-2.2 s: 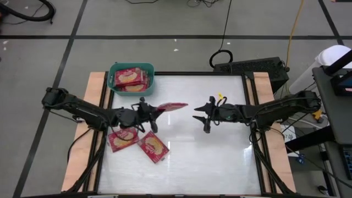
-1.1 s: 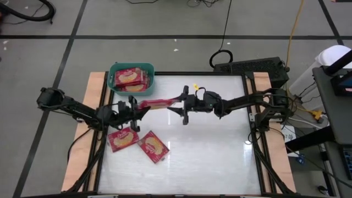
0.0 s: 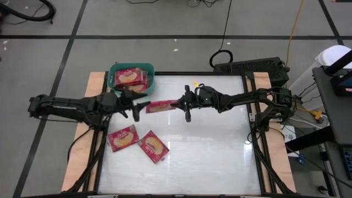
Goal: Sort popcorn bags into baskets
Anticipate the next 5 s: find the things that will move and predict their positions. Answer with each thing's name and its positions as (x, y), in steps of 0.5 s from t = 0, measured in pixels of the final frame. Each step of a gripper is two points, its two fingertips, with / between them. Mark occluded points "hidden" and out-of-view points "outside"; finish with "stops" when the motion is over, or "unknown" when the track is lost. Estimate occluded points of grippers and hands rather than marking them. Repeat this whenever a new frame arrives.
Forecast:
red popcorn bag: (163, 106) (163, 106) (160, 103) (152, 95) (142, 84) (138, 79) (134, 75) stops
robot's left gripper: (148, 95)/(151, 101) (149, 101)/(149, 107) (152, 104)/(153, 112) (151, 97)/(151, 98) (136, 83)/(137, 84) (126, 73)/(126, 73) (126, 72)/(128, 73) (124, 67)/(129, 70) (133, 68)/(138, 71) (131, 74)/(132, 75) (127, 75)/(127, 75)
robot's right gripper: (170, 104)/(170, 104) (171, 104)/(171, 104) (170, 103)/(170, 102) (171, 98)/(171, 96) (173, 102)/(175, 97) (172, 111)/(173, 106) (173, 113)/(174, 107) (173, 114)/(174, 108) (173, 115)/(174, 109) stops

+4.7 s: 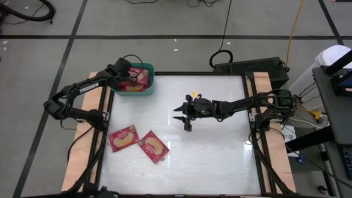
robot's left gripper: (126, 73)/(126, 73) (134, 80)/(134, 80) (147, 118)/(147, 118) (149, 135)/(149, 138) (155, 131)/(156, 133) (159, 128)/(160, 130) (148, 134)/(149, 137) (150, 133)/(151, 135) (152, 133)/(153, 135) (149, 138)/(150, 140) (153, 136)/(153, 139)
robot's right gripper: (173, 117)/(173, 111) (173, 120)/(173, 115) (175, 139)/(176, 132) (172, 149)/(172, 143) (170, 144)/(170, 137) (170, 132)/(172, 126) (163, 131)/(165, 123) (158, 135)/(160, 129) (163, 137)/(165, 133) (164, 140)/(167, 136) (164, 139)/(164, 138)

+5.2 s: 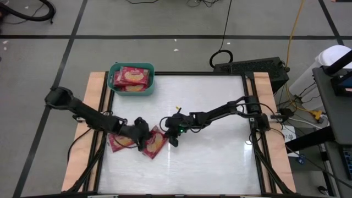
red popcorn bag: (155, 142) (159, 131) (163, 120) (168, 109) (162, 105) (156, 101) (134, 76) (133, 76) (128, 71) (131, 74) (127, 80)
robot's left gripper: (153, 135)/(153, 137) (148, 123)/(148, 125) (147, 113)/(150, 119) (156, 105)/(159, 112) (160, 112)/(160, 112) (146, 102)/(146, 103) (125, 75)/(126, 76) (127, 75)/(128, 76) (120, 70)/(121, 71) (124, 73)/(125, 75) (118, 66)/(121, 69)
robot's right gripper: (163, 138)/(163, 138) (165, 120)/(165, 120) (177, 107)/(177, 107) (181, 106)/(181, 106) (181, 105)/(181, 105) (183, 108)/(184, 104) (184, 113)/(186, 108) (186, 118)/(188, 113) stops

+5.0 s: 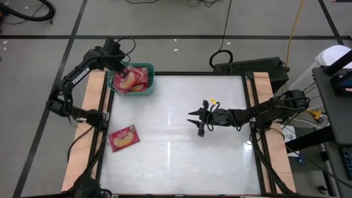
robot's left gripper: (118, 66)/(121, 69) (130, 88)/(132, 91) (122, 83)/(125, 85) (128, 84)/(128, 85) (126, 81)/(126, 81) (125, 75)/(125, 75) (132, 81)/(132, 81) (135, 111)/(137, 114) (131, 107)/(137, 112) (126, 85)/(133, 88) (127, 82)/(134, 85)
robot's right gripper: (187, 120)/(188, 114) (187, 120)/(188, 115) (187, 122)/(187, 117) (186, 123)/(187, 117) (186, 122)/(187, 117) (186, 122)/(187, 117) (186, 122)/(187, 116) (186, 125)/(187, 120) (187, 135)/(187, 129) (186, 121)/(186, 115) (185, 122)/(186, 116)

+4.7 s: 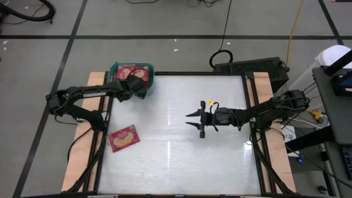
red popcorn bag: (125, 78) (125, 77) (128, 76) (135, 74) stops
red popcorn bag: (123, 138) (123, 138) (123, 138) (123, 138) (123, 138) (123, 138) (123, 138) (124, 138) (138, 131) (151, 125) (157, 122)
robot's left gripper: (128, 83)/(137, 87) (125, 83)/(131, 86) (127, 82)/(127, 83) (134, 80)/(134, 80) (122, 73)/(123, 76) (126, 81)/(130, 86) (132, 116)/(135, 121) (132, 125)/(136, 133) (146, 125)/(146, 125) (159, 115)/(159, 115) (163, 114)/(164, 114)
robot's right gripper: (185, 122)/(186, 116) (185, 121)/(185, 116) (185, 121)/(185, 116) (185, 121)/(185, 115) (185, 121)/(185, 115) (185, 121)/(185, 116) (185, 125)/(185, 119) (187, 135)/(187, 129) (187, 131)/(187, 126) (178, 126)/(181, 120) (164, 121)/(166, 115)

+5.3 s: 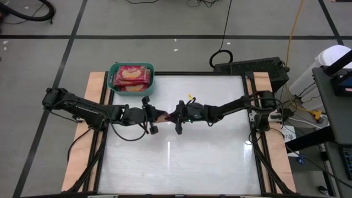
red popcorn bag: (159, 118) (160, 105) (161, 91) (161, 82) (157, 85) (135, 71) (133, 71) (135, 73) stops
robot's left gripper: (165, 112)/(165, 112) (149, 101)/(153, 108) (139, 95)/(143, 99) (145, 83)/(149, 89) (150, 86)/(150, 87) (129, 71)/(130, 71) (127, 71)/(128, 71) (126, 70)/(128, 70) (124, 61)/(129, 63) (137, 81)/(137, 83) (144, 106)/(144, 106)
robot's right gripper: (165, 118)/(165, 116) (168, 109)/(168, 108) (173, 82)/(173, 82) (172, 84)/(172, 84) (171, 86)/(171, 85) (172, 86)/(173, 82) (171, 95)/(171, 90) (170, 100)/(170, 95) (170, 104)/(170, 99) (174, 106)/(174, 103) (187, 113)/(187, 113)

